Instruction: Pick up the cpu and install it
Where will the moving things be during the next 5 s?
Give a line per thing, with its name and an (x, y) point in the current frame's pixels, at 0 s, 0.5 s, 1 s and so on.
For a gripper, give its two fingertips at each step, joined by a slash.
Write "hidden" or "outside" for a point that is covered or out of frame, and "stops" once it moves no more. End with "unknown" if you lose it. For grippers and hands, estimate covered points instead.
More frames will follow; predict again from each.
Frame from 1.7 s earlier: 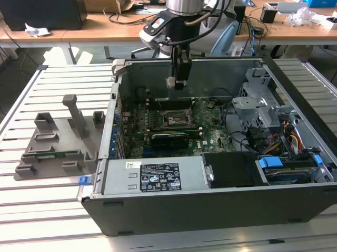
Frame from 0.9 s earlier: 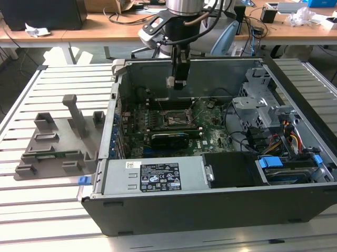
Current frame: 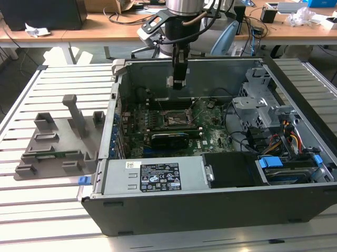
square silver CPU: (176, 82) (176, 83) (176, 83) (177, 85) (177, 86) (177, 87) (177, 89) (178, 91) (179, 93) (179, 95) (179, 97)
gripper: (177, 92)/(176, 81) (177, 92)/(177, 81) (177, 93)/(177, 83) (178, 93)/(176, 83) (178, 94)/(176, 83) (178, 96)/(176, 86) (178, 98)/(176, 87) (179, 101)/(177, 90) (180, 102)/(177, 92) (181, 104)/(178, 94) (181, 107)/(178, 97)

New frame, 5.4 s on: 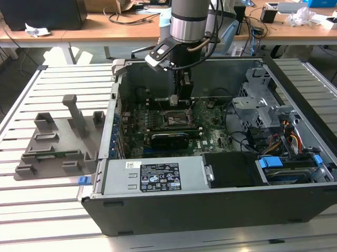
square silver CPU: (179, 100) (179, 102) (178, 104) (178, 106) (178, 108) (178, 110) (177, 112) (177, 114) (177, 115) stops
gripper: (180, 110)/(178, 100) (180, 113)/(178, 103) (180, 115)/(177, 105) (180, 116)/(177, 106) (180, 116)/(177, 106) (179, 119)/(177, 109) (179, 122)/(177, 111) (178, 123)/(176, 113) (178, 125)/(176, 115) stops

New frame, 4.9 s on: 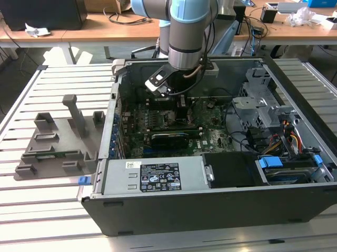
gripper: (178, 126)/(176, 116) (178, 126)/(176, 116) (178, 126)/(176, 116) (178, 126)/(176, 116) (178, 127)/(176, 115) (178, 128)/(176, 116) (178, 128)/(176, 116) (178, 124)/(176, 112) (178, 121)/(176, 112) (177, 115)/(177, 113) (177, 111)/(177, 111)

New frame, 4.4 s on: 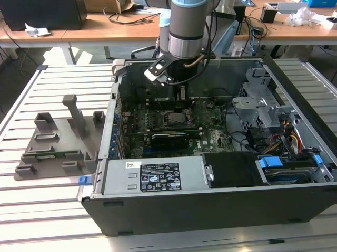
gripper: (178, 116)/(177, 113) (177, 112)/(177, 111) (178, 110)/(177, 110) (178, 110)/(178, 109) (178, 107)/(178, 107) (178, 100)/(178, 100) (178, 96)/(178, 95) (178, 96)/(178, 95) (178, 96)/(178, 95) (181, 95)/(181, 95) (195, 94)/(194, 94)

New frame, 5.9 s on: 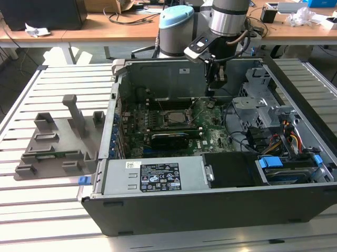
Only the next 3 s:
gripper: (209, 98)/(209, 98) (209, 102)/(209, 102) (206, 106)/(206, 106) (202, 106)/(202, 106) (198, 107)/(198, 107) (196, 107)/(196, 107) (195, 107)/(195, 107)

